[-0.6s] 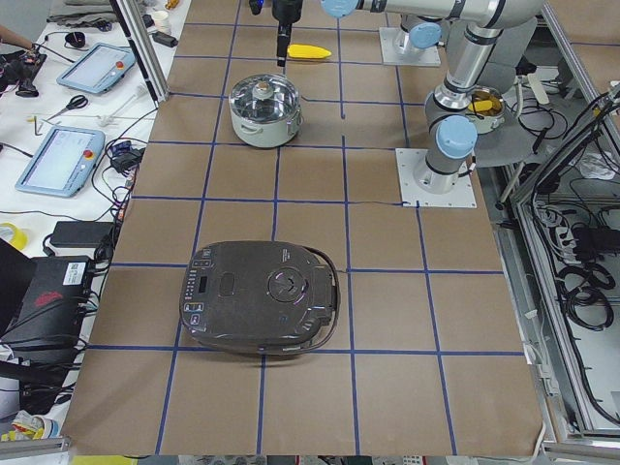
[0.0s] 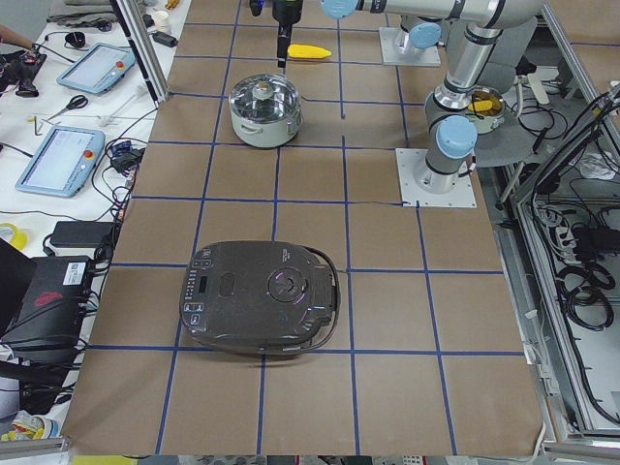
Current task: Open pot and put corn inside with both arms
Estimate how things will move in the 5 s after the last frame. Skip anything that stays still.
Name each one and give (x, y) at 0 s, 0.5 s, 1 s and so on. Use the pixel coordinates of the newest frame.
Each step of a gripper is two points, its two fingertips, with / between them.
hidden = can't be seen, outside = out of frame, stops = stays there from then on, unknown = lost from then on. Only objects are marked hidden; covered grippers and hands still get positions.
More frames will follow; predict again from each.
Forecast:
left gripper: (281, 68)/(282, 61) (281, 68)/(282, 61) (281, 69)/(282, 62) (281, 69)/(282, 63) (280, 70)/(281, 64) (279, 72)/(280, 65) (272, 76)/(273, 69) (264, 81)/(265, 74) (260, 86)/(261, 78) (261, 90)/(262, 82) (261, 93)/(262, 87)

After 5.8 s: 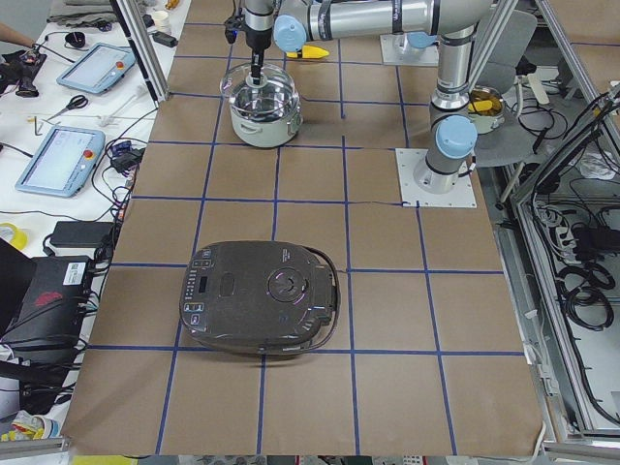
glass pot lid: (257, 87) (257, 123) (257, 159) (257, 195) (257, 201) stops
yellow corn cob: (307, 52) (293, 55) (278, 57) (264, 59) (263, 77) (263, 97) (263, 109) stops
left gripper: (256, 81)/(256, 77) (254, 118)/(255, 113) (253, 155)/(255, 148) (252, 191)/(255, 184) (253, 197)/(255, 190) (253, 200)/(256, 192) (253, 201)/(256, 193) (252, 200)/(255, 192) (246, 185)/(250, 176) (244, 150)/(249, 141) (260, 83)/(263, 75)
right gripper: (299, 56)/(299, 49) (284, 58)/(284, 51) (269, 60)/(269, 53) (253, 62)/(254, 54) (253, 74)/(254, 66) (255, 87)/(256, 80) (259, 82)/(260, 75) (267, 46)/(268, 39) outside outside outside

